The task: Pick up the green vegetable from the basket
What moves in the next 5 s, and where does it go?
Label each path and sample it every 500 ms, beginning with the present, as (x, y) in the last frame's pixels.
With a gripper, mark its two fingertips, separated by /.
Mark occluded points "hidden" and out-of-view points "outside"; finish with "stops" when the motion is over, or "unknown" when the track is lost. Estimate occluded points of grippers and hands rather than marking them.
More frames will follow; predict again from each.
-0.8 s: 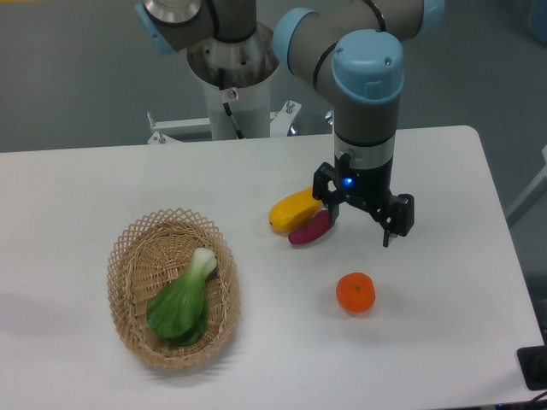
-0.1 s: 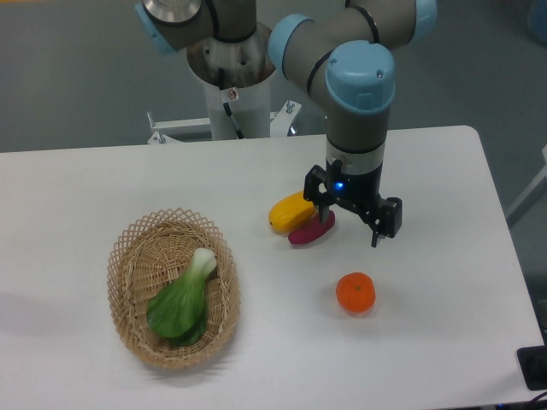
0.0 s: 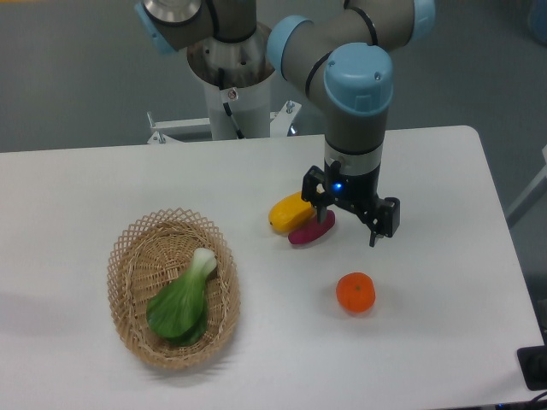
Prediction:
green bok choy: (181, 301) (181, 301) (181, 301) (181, 301) (181, 301) (181, 301) (181, 303) (179, 307) (188, 313) (238, 317) (301, 289)
gripper: (371, 242)/(323, 220) (322, 255)/(276, 237) (242, 267)/(197, 250) (205, 280)/(166, 259) (213, 278)/(176, 259) (215, 277)/(177, 258) (215, 279)/(193, 268) (211, 279)/(196, 271) (211, 279)/(194, 271) (267, 284)/(247, 277) (361, 253)/(340, 245)

